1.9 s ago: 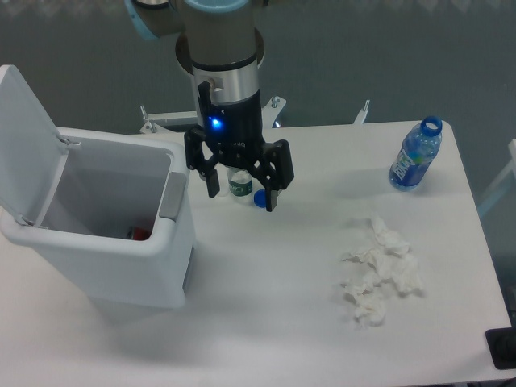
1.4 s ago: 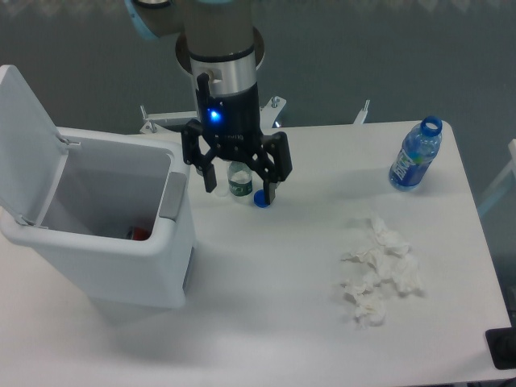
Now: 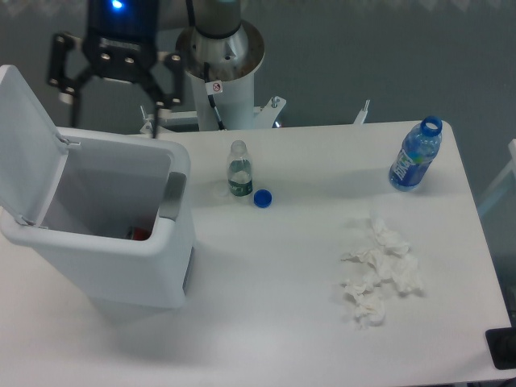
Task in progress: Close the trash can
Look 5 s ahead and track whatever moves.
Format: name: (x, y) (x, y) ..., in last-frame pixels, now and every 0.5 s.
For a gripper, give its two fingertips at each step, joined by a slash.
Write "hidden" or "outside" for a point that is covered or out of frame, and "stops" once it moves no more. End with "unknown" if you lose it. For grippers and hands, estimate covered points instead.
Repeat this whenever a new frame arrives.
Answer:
white trash can lid: (23, 147) (23, 147) (23, 147) (23, 147) (23, 147) (23, 147) (23, 147) (23, 147) (34, 149) (51, 155) (70, 165)
gripper: (148, 134)/(74, 122) (78, 88)/outside (31, 61)/outside outside outside outside outside outside outside (17, 143)/outside (68, 161)/(2, 131)

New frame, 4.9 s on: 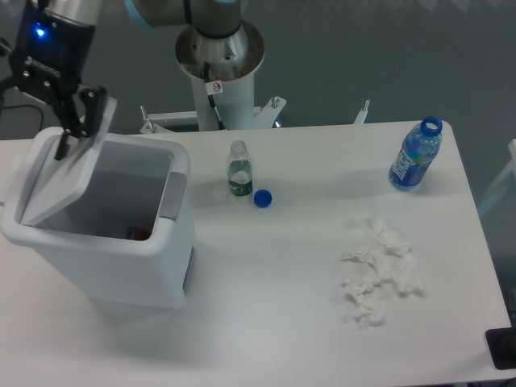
white trash can lid: (68, 163) (80, 173) (87, 179) (90, 182) (93, 185) stops
gripper: (60, 158)/outside (92, 169)/(29, 144) (111, 175)/(50, 152) (129, 180)/(69, 160) (132, 189)/(74, 168) (137, 194)/(80, 174) (138, 197)/(81, 176) (139, 200)/(83, 179) (146, 202)/(90, 182) (145, 201)/(89, 181) (143, 198)/(86, 178)

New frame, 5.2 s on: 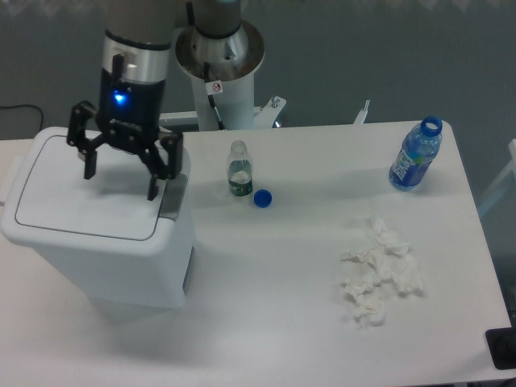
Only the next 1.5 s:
gripper: (144, 196)/(87, 176) (232, 190)/(174, 177) (335, 176)/(283, 168) (404, 162)/(356, 147)

